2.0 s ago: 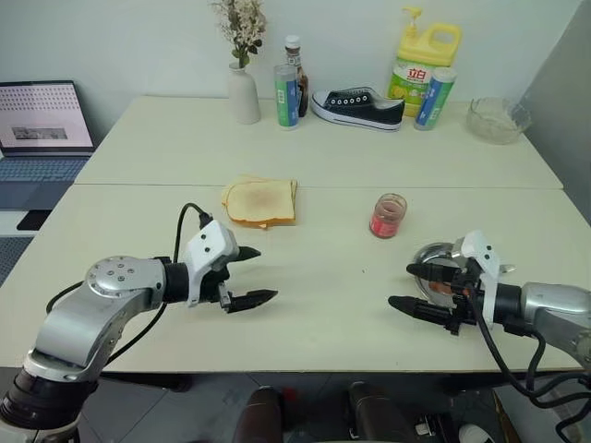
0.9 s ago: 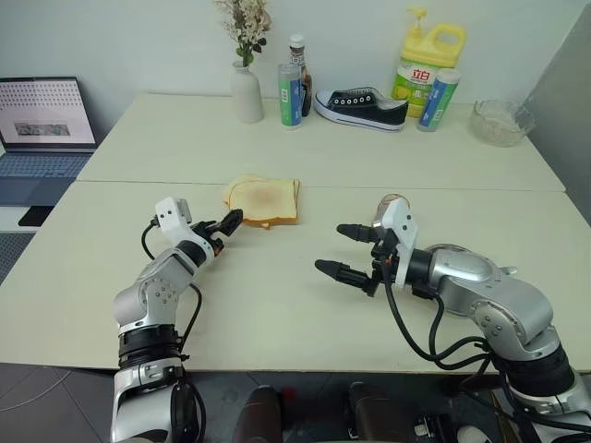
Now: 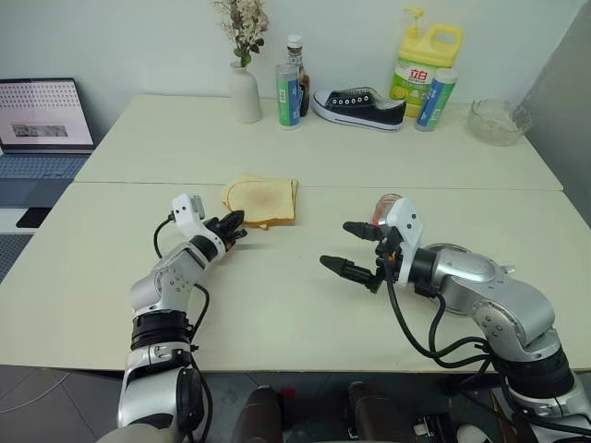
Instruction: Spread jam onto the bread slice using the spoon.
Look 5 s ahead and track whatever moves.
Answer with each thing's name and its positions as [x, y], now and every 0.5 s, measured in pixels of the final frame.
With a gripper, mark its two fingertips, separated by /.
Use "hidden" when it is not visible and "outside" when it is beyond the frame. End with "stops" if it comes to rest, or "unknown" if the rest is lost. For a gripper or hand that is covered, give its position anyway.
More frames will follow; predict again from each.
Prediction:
bread slice: [262, 200] [309, 210] [333, 301] [343, 293] [351, 287] [350, 287] [349, 287] [343, 285] stops
metal spoon: [471, 275] [471, 275] [471, 275] [471, 275] [471, 275] [470, 273] [469, 272] [461, 265] [457, 264] [455, 263] [451, 255]
left gripper: [243, 212]/[242, 220] [288, 209]/[286, 206] [326, 273]/[322, 265] [333, 268]/[328, 246] [331, 258]/[325, 221] [357, 279]/[355, 233] [373, 291]/[372, 240] [371, 288]/[368, 237] [372, 287]/[368, 235] [372, 286]/[368, 234] [370, 281]/[364, 230]
right gripper: [319, 258]/[343, 225] [389, 307]/[404, 268] [397, 322]/[417, 285] [404, 320]/[427, 287] [422, 306]/[448, 283] [477, 275]/[491, 276] [498, 255]/[508, 279] [489, 239]/[497, 265] [485, 236]/[492, 263] [483, 237]/[487, 260] [475, 235]/[476, 244]

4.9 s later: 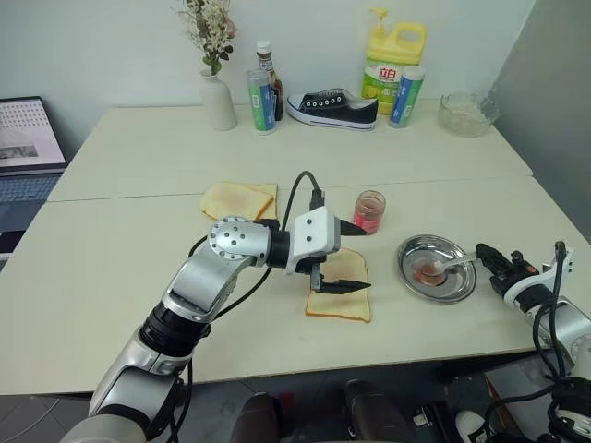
metal spoon: [453, 263] [443, 222] [433, 180] [411, 169] [394, 179] [384, 192] [384, 197] [390, 190] [402, 186] [414, 182] [407, 179]
left gripper: [372, 284]/[368, 233] [360, 266]/[350, 219] [347, 248]/[333, 205] [341, 238]/[323, 199] [338, 237]/[317, 199] [335, 236]/[313, 198] [334, 235]/[312, 197] [334, 233]/[312, 196] [336, 230]/[316, 192] [338, 231]/[319, 193] [323, 249]/[312, 206]
right gripper: [477, 246]/[478, 254] [466, 194]/[468, 204] [455, 143]/[458, 154] [428, 130]/[431, 142] [402, 145]/[405, 154] [382, 165]/[385, 173] [384, 175]/[388, 183] [404, 164]/[407, 174] [425, 158]/[428, 169] [440, 156]/[441, 167] [436, 152]/[437, 164]

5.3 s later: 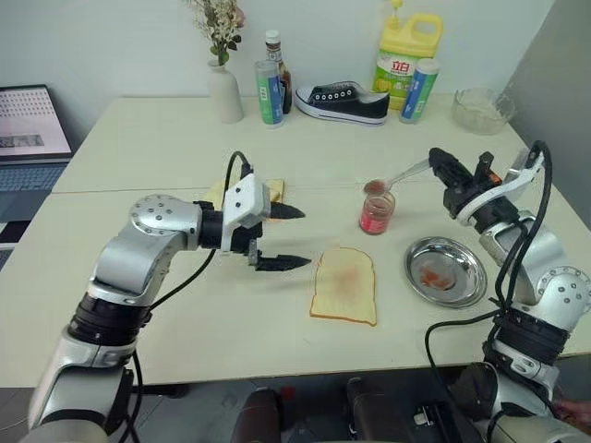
metal spoon: [400, 177] [362, 248] [358, 261] [363, 249] [361, 249] [357, 254] [355, 263] [408, 255] [462, 247] [476, 263] [472, 262]
left gripper: [312, 261]/[306, 215] [299, 301]/[299, 253] [302, 304]/[301, 256] [305, 301]/[303, 253] [306, 299]/[304, 251] [306, 298]/[304, 250] [307, 297]/[305, 249] [335, 297]/[335, 248] [364, 297]/[366, 246] [379, 304]/[382, 254] [378, 302]/[380, 253]
right gripper: [430, 150]/[431, 162] [378, 210]/[382, 220] [368, 226]/[373, 236] [378, 213]/[383, 224] [377, 215]/[382, 225] [373, 222]/[377, 231] [368, 232]/[373, 242] [430, 226]/[434, 237] [491, 221]/[495, 232] [505, 240]/[507, 251] [500, 242]/[502, 252]

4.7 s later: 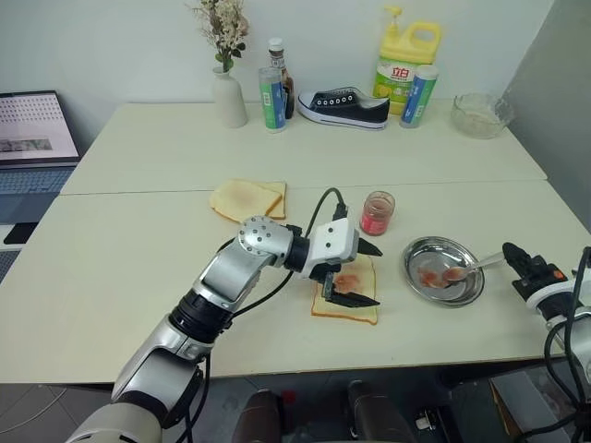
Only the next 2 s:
metal spoon: [476, 266] [471, 260] [472, 256] [462, 261] [457, 263]
left gripper: [380, 304]/[383, 255] [377, 300]/[378, 252] [374, 296]/[374, 248] [373, 293]/[372, 246] [366, 291]/[364, 243]
right gripper: [503, 245]/[505, 255] [498, 240]/[500, 250] [498, 236]/[500, 247] [489, 241]/[492, 253] [501, 237]/[505, 250]

